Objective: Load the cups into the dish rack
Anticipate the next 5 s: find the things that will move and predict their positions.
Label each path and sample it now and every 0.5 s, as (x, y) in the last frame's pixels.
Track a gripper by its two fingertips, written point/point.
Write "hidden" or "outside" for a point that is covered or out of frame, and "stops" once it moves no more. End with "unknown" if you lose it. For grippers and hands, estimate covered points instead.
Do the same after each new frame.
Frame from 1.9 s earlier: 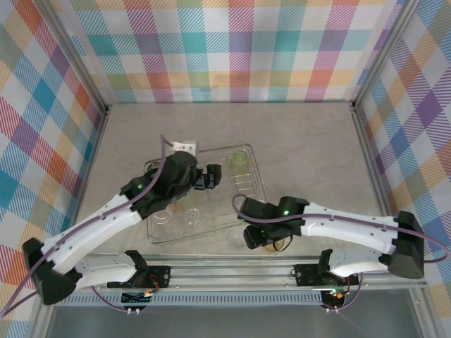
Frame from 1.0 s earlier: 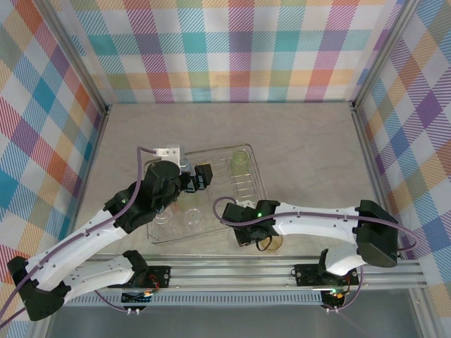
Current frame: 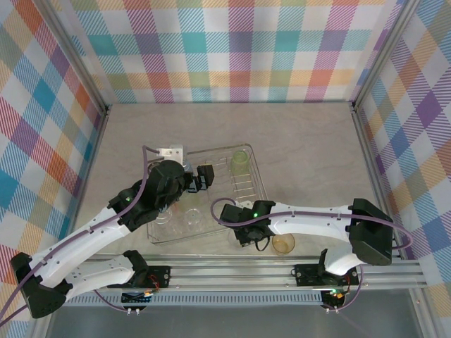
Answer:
frosted white cup: (238, 237) (238, 239) (249, 209) (254, 167) (251, 161) (251, 161) (245, 157) (237, 155) hidden hidden hidden
robot's left gripper: (181, 167)/(208, 167) (176, 169)/(204, 167) (185, 167)/(208, 168) (216, 165)/(233, 178) (240, 159)/(251, 173) (249, 159)/(256, 168) (243, 159)/(251, 164) (228, 161)/(242, 162) (225, 168)/(239, 169) (224, 171)/(238, 172) (223, 176)/(238, 176)
robot's right gripper: (247, 236)/(251, 234) (247, 238)/(248, 238) (264, 206)/(264, 206) (260, 163)/(261, 163) (257, 162)/(257, 162) (256, 162)/(256, 162) (256, 161)/(260, 164) (270, 179)/(280, 181) (262, 195)/(269, 195) (267, 199)/(267, 199) (264, 204)/(264, 204)

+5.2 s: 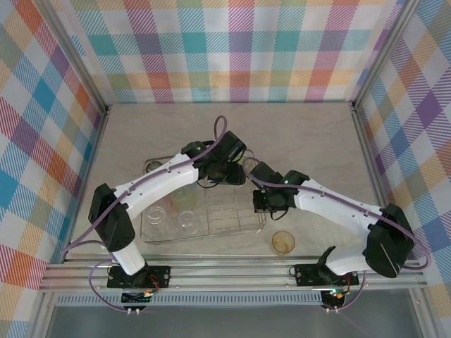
amber cup: (283, 242) (283, 242) (283, 242) (283, 242) (283, 242) (283, 242) (283, 242) (283, 242) (280, 241) (261, 232) (249, 185)
robot's left gripper: (224, 177)/(239, 178) (232, 182)/(246, 184) (233, 184)/(247, 188) (232, 182)/(245, 186) (230, 180)/(247, 186) (224, 178)/(247, 187) (218, 166)/(245, 173) (204, 172)/(230, 176) (205, 169)/(230, 173) (205, 164)/(229, 168) (217, 163)/(234, 177)
robot's right gripper: (261, 206)/(262, 206) (267, 203)/(278, 203) (283, 204)/(295, 204) (282, 205)/(295, 206) (281, 207)/(296, 207) (284, 213)/(299, 213) (293, 232)/(304, 233) (289, 240)/(300, 242) (289, 242)/(291, 242) (267, 237)/(267, 237) (259, 188)/(259, 188)

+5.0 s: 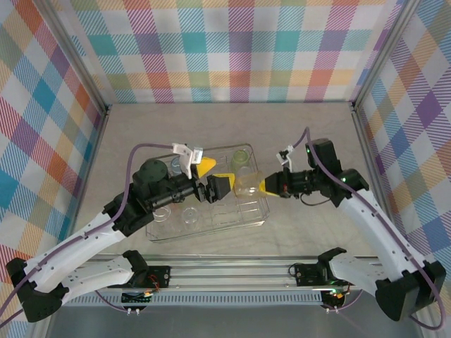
amber cup: (249, 185) (245, 170) (245, 168) (247, 169) (249, 170) hidden hidden hidden hidden (247, 196) (247, 197)
robot's left gripper: (216, 163)/(234, 176) (231, 168)/(244, 185) (239, 167)/(249, 181) (243, 167)/(250, 177) (245, 168)/(252, 177) (232, 156)/(247, 160) (236, 178)/(252, 185) (233, 186)/(247, 195) (236, 188)/(249, 197) (236, 191)/(249, 200) (232, 186)/(253, 201)
robot's right gripper: (260, 189)/(260, 189) (254, 173)/(254, 173) (253, 172)/(253, 172) (254, 171)/(254, 171) (254, 170)/(260, 174) (284, 181)/(300, 182) (296, 187)/(317, 188) (300, 188)/(321, 190) stops

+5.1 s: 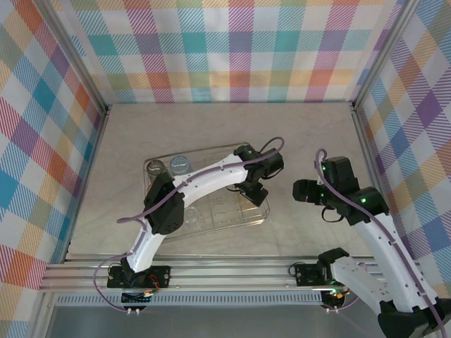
frosted white cup: hidden hidden (244, 176) (246, 176) (250, 175) (259, 176) (262, 177) (262, 177) (262, 177) (263, 177) (266, 178)
amber cup: (247, 197) (248, 197) (248, 196) (251, 196) (255, 195) (263, 197) (265, 197) stops
wire dish rack: (204, 193) (204, 193) (204, 193) (207, 192) (211, 190) (220, 188) (222, 188) stops
green cup: hidden hidden (240, 160) (242, 159) (246, 159) (256, 161) (259, 161) (259, 161) (259, 161) (260, 162) (262, 163)
smoky grey cup: (159, 173) (159, 173) (159, 173) (162, 173) (167, 171) (176, 168) (178, 167) (178, 167) (178, 167) (179, 167) (182, 166)
blue cup: (183, 170) (183, 170) (183, 170) (185, 170) (190, 169) (199, 167) (202, 166) (202, 166) (202, 166) (203, 166) (205, 166)
pink cup: (161, 197) (161, 197) (161, 197) (164, 196) (168, 195) (176, 190) (178, 189) stops
pale yellow cup: (185, 196) (185, 196) (185, 196) (188, 195) (192, 194) (200, 191) (202, 191) stops
clear cup: hidden hidden (163, 217) (167, 216) (172, 215) (178, 211) (180, 210) stops
small clear glass: (191, 218) (191, 218) (191, 218) (194, 217) (198, 216) (204, 213) stops
robot's left gripper: (232, 184)/(254, 200) (208, 165)/(235, 177) (137, 177)/(168, 173) (103, 195)/(129, 181) (109, 196)/(138, 184) (125, 187)/(155, 179) (119, 160)/(145, 146) (119, 170)/(142, 158) (128, 172)/(149, 162) (137, 168)/(159, 163) (145, 169)/(168, 167)
robot's right gripper: (298, 189)/(319, 190) (279, 188)/(291, 188) (257, 183)/(268, 181) (256, 176)/(260, 176) (264, 174)/(264, 174) (277, 177)/(277, 177) (282, 170)/(299, 171) (306, 160)/(332, 164) (305, 165)/(329, 168) (300, 162)/(323, 163) (299, 161)/(323, 162)

